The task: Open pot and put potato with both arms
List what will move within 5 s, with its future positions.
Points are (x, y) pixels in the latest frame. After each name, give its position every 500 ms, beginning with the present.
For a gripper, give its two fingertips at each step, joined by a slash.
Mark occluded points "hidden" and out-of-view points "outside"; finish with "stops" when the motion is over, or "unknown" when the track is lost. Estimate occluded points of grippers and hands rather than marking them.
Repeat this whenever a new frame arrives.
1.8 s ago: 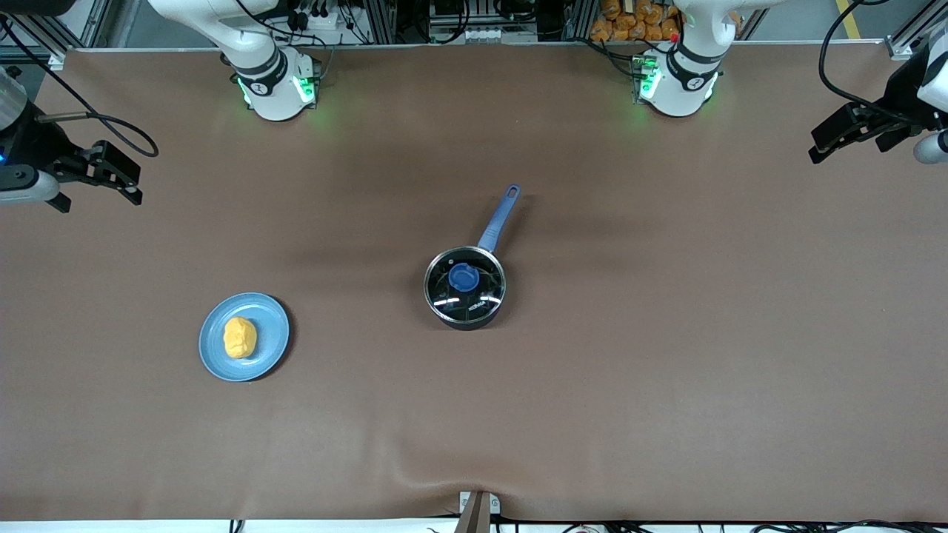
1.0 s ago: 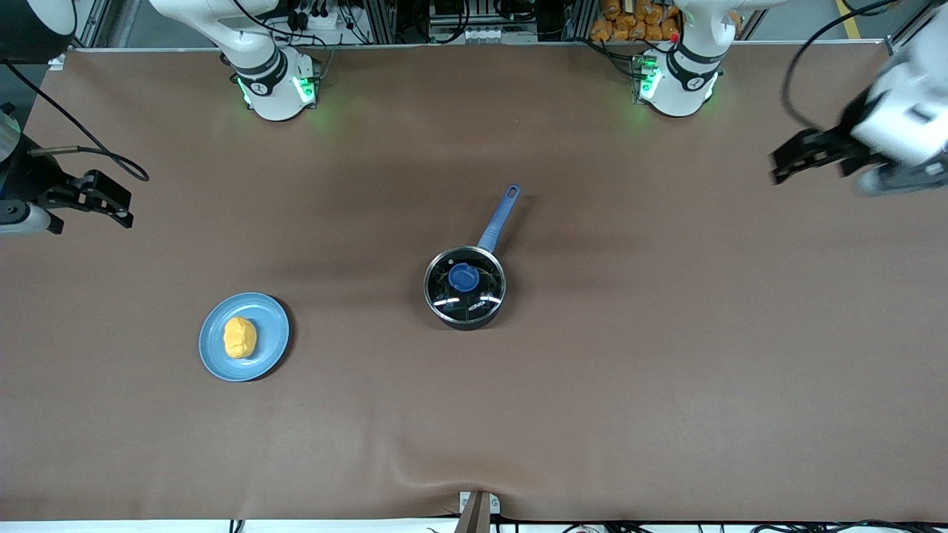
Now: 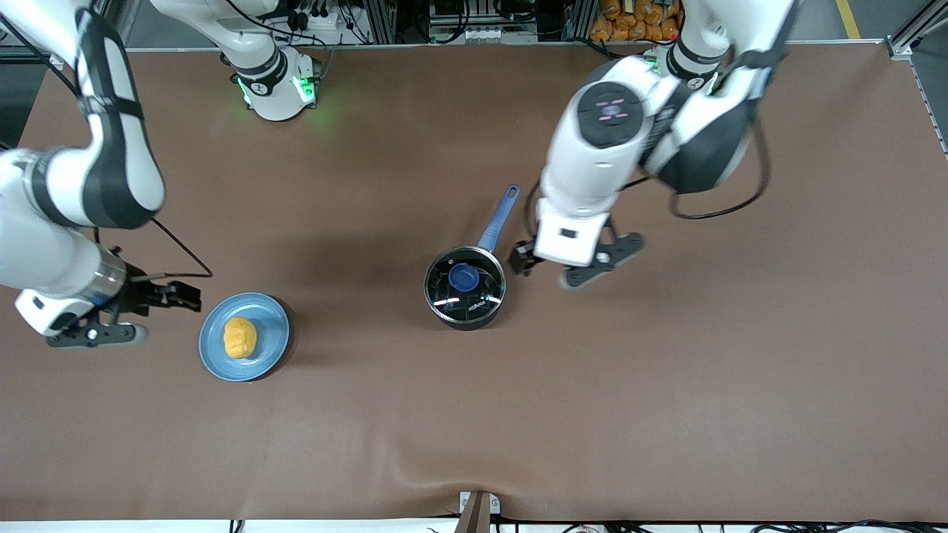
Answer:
yellow potato: (240, 338) (240, 338) (240, 338) (240, 338) (238, 338) (206, 304) (156, 248) (130, 236) (154, 238) (223, 246) (309, 265)
glass lid with blue knob: (465, 284) (465, 284) (465, 284) (465, 284) (465, 284) (465, 286) (465, 288) (514, 278) (623, 262) (691, 258) (696, 264)
robot's left gripper: (527, 271)/(570, 246) (469, 283)/(502, 252) (460, 294)/(484, 261) (454, 296)/(474, 263) (454, 296)/(475, 263) (455, 295)/(474, 264) (455, 292)/(469, 272) (494, 273)/(512, 250) (615, 272)/(636, 250) (715, 257)/(739, 241) (715, 260)/(737, 249)
robot's right gripper: (148, 311)/(197, 306) (190, 334)/(232, 331) (209, 338)/(249, 336) (219, 340)/(258, 338) (236, 342)/(257, 340) (204, 314)/(228, 311) (157, 245)/(184, 241) (127, 235)/(157, 231) (135, 236)/(164, 233) (231, 243)/(261, 240) (343, 269)/(371, 267)

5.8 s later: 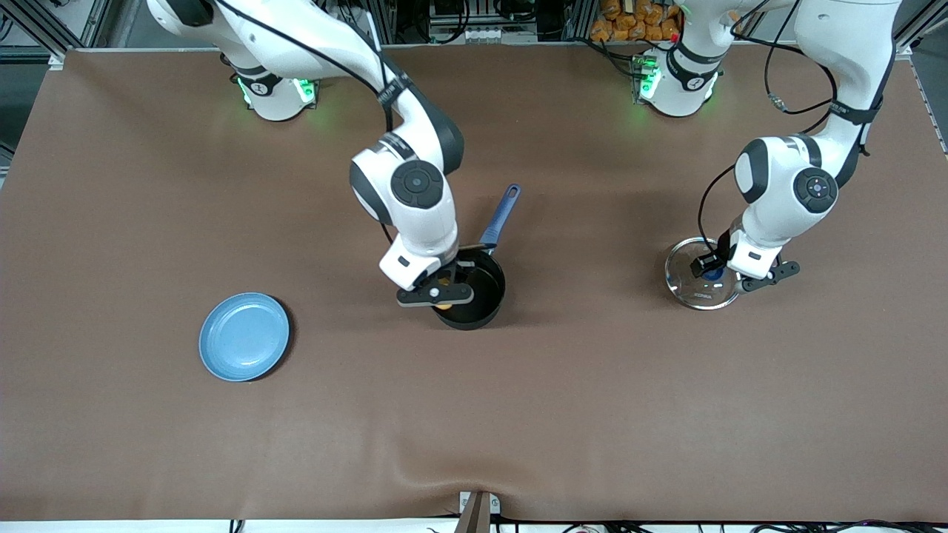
robot's left gripper: (697, 274)/(717, 266) (689, 281)/(709, 273) (684, 287)/(716, 274) (706, 283)/(742, 269) (770, 243)/(819, 229) (798, 220)/(857, 210) (794, 208)/(855, 200) (794, 196)/(858, 192) (797, 187)/(862, 185) stops
robot's right gripper: (431, 289)/(455, 287) (444, 292)/(466, 290) (451, 296)/(473, 295) (450, 297)/(473, 296) (446, 298)/(478, 297) (424, 295)/(457, 295) (325, 251)/(369, 252) (151, 203)/(213, 201) (33, 203)/(97, 198) (67, 225)/(129, 218) (65, 225)/(128, 218)

